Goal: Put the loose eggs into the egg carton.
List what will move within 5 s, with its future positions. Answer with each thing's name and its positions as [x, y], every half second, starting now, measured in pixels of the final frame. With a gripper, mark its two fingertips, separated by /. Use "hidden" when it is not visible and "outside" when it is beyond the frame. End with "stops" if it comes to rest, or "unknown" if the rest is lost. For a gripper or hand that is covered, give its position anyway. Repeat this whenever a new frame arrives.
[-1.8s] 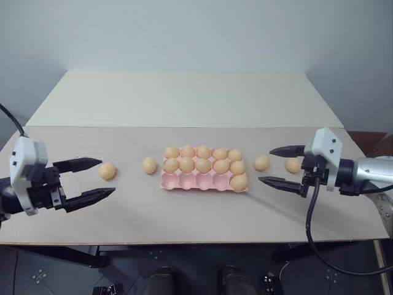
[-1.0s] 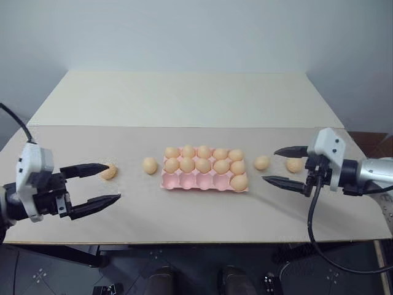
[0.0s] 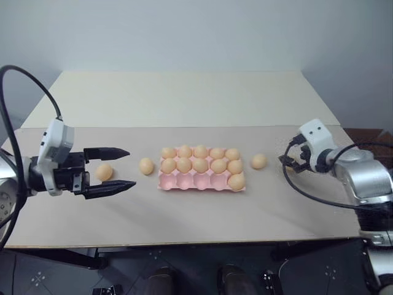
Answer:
brown egg: [291, 163] [289, 161] [284, 148] [253, 155] [222, 176] [220, 179] [219, 179] stops
brown egg: [259, 162] [258, 161] [256, 161] [257, 161] [259, 161] [260, 161] [259, 161] [259, 161] [262, 160] [264, 160] [262, 152]
left gripper: [130, 154]/[136, 183] [133, 143]/[140, 173] [126, 148]/[130, 178] [121, 154]/[124, 185] [125, 155]/[126, 186] [128, 157]/[130, 188] [129, 161]/[130, 192] [129, 160]/[130, 191] [128, 158]/[130, 189] [127, 158]/[129, 189] [125, 158]/[127, 189]
right gripper: [294, 140]/[278, 158] [287, 146]/[276, 165] [284, 140]/[272, 154] [256, 150]/[244, 163] [225, 168]/[215, 183] [254, 164]/[240, 182] [290, 167]/[272, 185] [278, 157]/[260, 173] [258, 150]/[245, 164] [261, 151]/[249, 164] [258, 144]/[247, 155]

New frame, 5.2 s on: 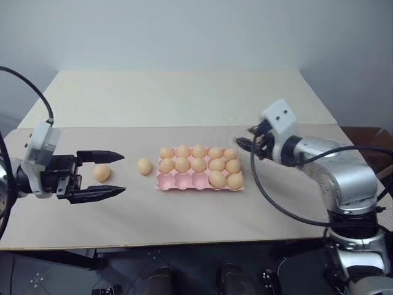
brown egg: [254, 138] [200, 169] [201, 177] [201, 180] [200, 180] [204, 180] stops
brown egg: [101, 173] [104, 171] [104, 171] [103, 172] [103, 172] [108, 170] [109, 170] [107, 170] [105, 154] [187, 163] [190, 175]
left gripper: [124, 157]/[126, 189] [118, 156]/[121, 187] [119, 157]/[121, 187] [111, 159]/[116, 186] [90, 160]/[101, 182] [60, 162]/[85, 169] [94, 160]/[116, 163] [104, 164]/[119, 166] [104, 148]/[121, 153] [195, 156]/[200, 171] [196, 166]/[202, 182]
right gripper: [248, 130]/[236, 140] [201, 156]/[189, 169] [207, 150]/[191, 168] [233, 150]/[216, 171] [266, 163]/[251, 185] [272, 162]/[258, 185] [274, 157]/[260, 181] [274, 155]/[259, 179] [280, 150]/[262, 173] [283, 160]/[266, 185] [288, 163]/[269, 189]

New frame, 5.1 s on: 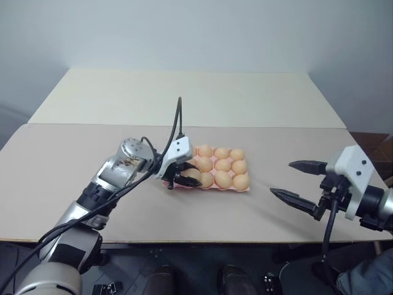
brown egg: hidden hidden hidden [148, 165] [150, 165] [149, 165] [150, 165] [144, 163] [143, 160] [155, 163] [170, 175]
left gripper: [196, 168]/[202, 184] [171, 164]/[178, 183] [138, 159]/[147, 182] [104, 164]/[118, 190] [110, 159]/[127, 180] [134, 148]/[153, 156] [142, 160]/[160, 162] [140, 158]/[154, 164] [140, 155]/[152, 164] [156, 155]/[163, 170] [169, 160]/[173, 178]
right gripper: [289, 164]/[270, 189] [285, 162]/[267, 187] [281, 159]/[264, 184] [279, 156]/[263, 181] [277, 155]/[261, 180] [277, 154]/[261, 179] [279, 154]/[262, 179] [278, 155]/[261, 179] [278, 157]/[261, 181] [280, 160]/[262, 185] [284, 159]/[265, 185]

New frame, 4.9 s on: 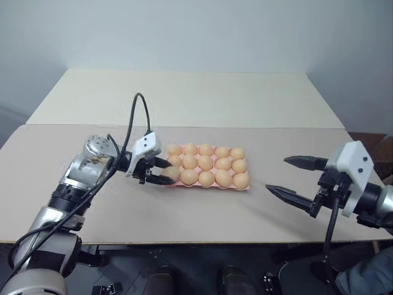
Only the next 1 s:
left gripper: [173, 165]/[176, 182] [155, 141]/[161, 163] [95, 175]/[105, 201]

